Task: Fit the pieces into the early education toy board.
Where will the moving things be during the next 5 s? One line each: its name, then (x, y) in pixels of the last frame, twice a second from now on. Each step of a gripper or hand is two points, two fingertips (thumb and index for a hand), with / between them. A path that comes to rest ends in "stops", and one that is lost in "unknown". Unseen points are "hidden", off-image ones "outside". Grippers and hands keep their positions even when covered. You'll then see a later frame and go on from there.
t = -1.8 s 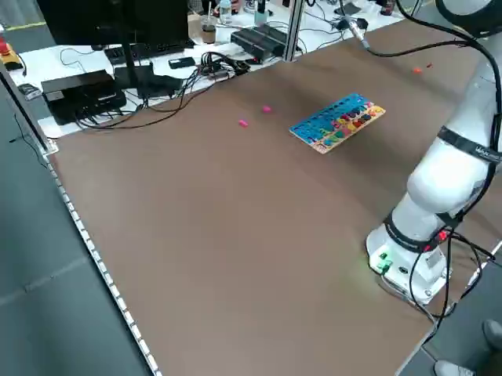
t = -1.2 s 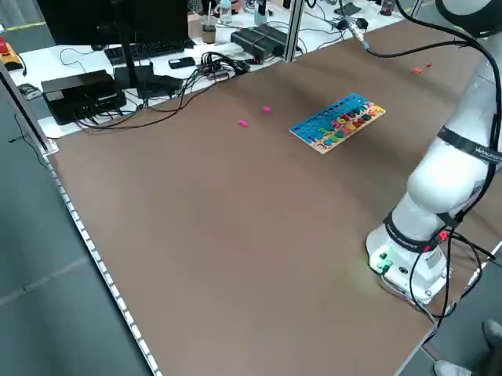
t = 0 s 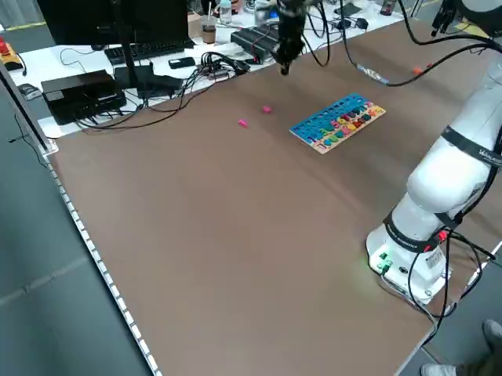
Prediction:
blue number puzzle board: (337, 123) (337, 123) (337, 123) (337, 123) (337, 123) (337, 123) (339, 122) (342, 118) (348, 114) (353, 111) (359, 108)
left gripper: (283, 74)/(286, 74) (289, 102)/(292, 102) (293, 121)/(296, 121) (297, 134)/(300, 134) (301, 146)/(304, 146) (302, 145)/(305, 145) (304, 143)/(307, 143) (308, 138)/(311, 138) (315, 134)/(318, 134) (322, 130)/(325, 130) (329, 126)/(332, 126)
right gripper: (433, 36)/(442, 33) (423, 51)/(433, 48) (417, 59)/(428, 57) (415, 64)/(425, 61) (413, 69)/(423, 66) (413, 72)/(422, 68) (414, 73)/(422, 69) stops

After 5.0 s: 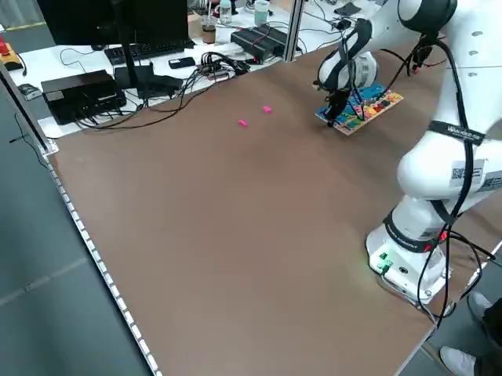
blue number puzzle board: (359, 108) (362, 105) (364, 102) (367, 100) (369, 98) (371, 96) (373, 95) stops
orange-red puzzle piece: (416, 69) (413, 59) (410, 49) hidden hidden hidden hidden hidden (402, 69) (402, 75) (401, 80)
left gripper: (329, 126)/(332, 126) (331, 123)/(334, 123) (333, 119)/(336, 119) (335, 117)/(338, 117) (338, 115)/(341, 115) (340, 112)/(343, 112) (343, 112)/(346, 112) (345, 112)/(349, 112) (348, 112)/(351, 112) (324, 90)/(331, 87) (296, 76)/(309, 71)
right gripper: (413, 72)/(418, 68) (411, 61)/(416, 58) (408, 51)/(413, 47) (407, 53)/(412, 50) (406, 59)/(410, 56) (404, 65)/(409, 62) (403, 68)/(408, 65) (402, 70)/(407, 66) (401, 71)/(406, 68) (399, 76)/(404, 74) (397, 79)/(403, 78)

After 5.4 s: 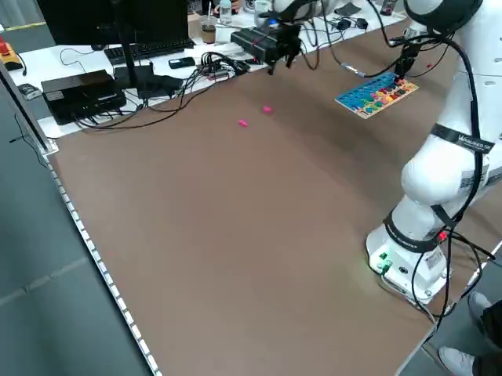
left gripper: (271, 74)/(288, 67) (259, 92)/(275, 85) (247, 110)/(262, 103) (242, 119)/(255, 112) (242, 123)/(253, 116) (242, 126)/(250, 121) (242, 127)/(249, 122) (243, 127)/(249, 124) (243, 128)/(248, 125) (243, 126)/(247, 123) (243, 124)/(247, 121)

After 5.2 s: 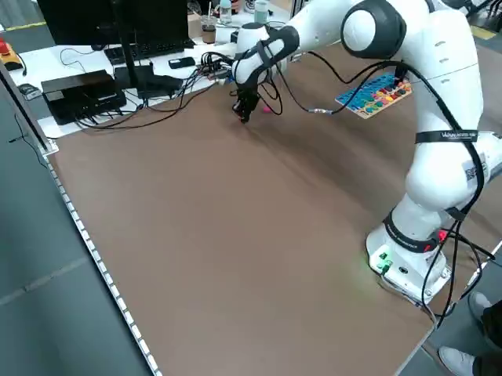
elongated pink puzzle piece: (242, 119) (254, 103) (289, 93) (323, 83) (348, 81) (358, 92) (364, 99) (361, 99) (358, 101) (356, 102) (354, 103)
left gripper: (242, 123)/(246, 121) (255, 106)/(258, 103) (289, 96)/(292, 94) (324, 86)/(327, 84) (348, 85)/(352, 83) (359, 96)/(362, 94) (364, 103)/(367, 100) (362, 103)/(365, 101) (359, 104)/(362, 102) (356, 105)/(359, 103) (355, 106)/(358, 104)
right gripper: (395, 84)/(400, 81) (398, 74)/(402, 71) (409, 62)/(414, 59) (420, 50)/(426, 47) (426, 47)/(433, 44) (424, 58)/(431, 55) (422, 66)/(431, 61) (420, 67)/(432, 62) (423, 67)/(432, 63) stops
human hand: outside (38, 34)/(32, 43) (38, 40)/(32, 49) (38, 46)/(33, 54) (38, 50)/(34, 58) stops

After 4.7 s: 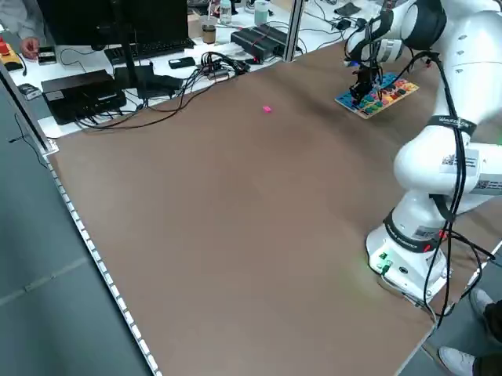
tiny red puzzle piece: (429, 65) (429, 65) (429, 65) (429, 65) hidden hidden hidden (407, 73) (403, 74) (397, 77) (396, 77)
right gripper: (427, 67)/(431, 63) (427, 67)/(431, 64) (427, 67)/(431, 64) (426, 67)/(430, 64) (423, 63)/(427, 60) (420, 60)/(424, 57) (414, 66)/(418, 63) (408, 72)/(412, 70) (402, 75)/(406, 73) (395, 77)/(399, 75) (394, 77)/(398, 76)

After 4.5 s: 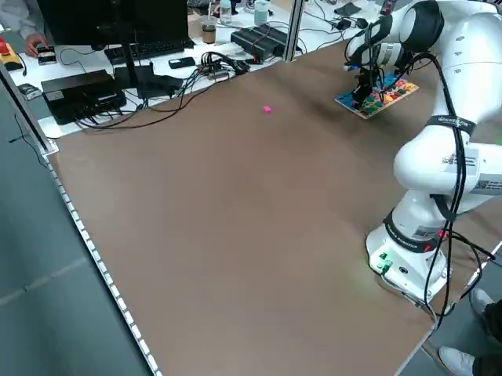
right gripper: (395, 77)/(399, 75) (394, 77)/(398, 76) (394, 78)/(398, 76) (394, 78)/(398, 76) (394, 78)/(398, 76) (394, 78)/(398, 76) (394, 78)/(398, 76) (395, 78)/(398, 76) (399, 68)/(403, 66) (404, 59)/(409, 56) (408, 51)/(413, 49)
human hand: (46, 45)/(38, 56) (46, 45)/(38, 56) (44, 46)/(38, 56) (42, 46)/(38, 56) (42, 46)/(38, 56) (38, 48)/(35, 57) (37, 50)/(35, 60) (36, 52)/(35, 62) (42, 58)/(37, 67) (47, 64)/(40, 73) (52, 69)/(42, 77)

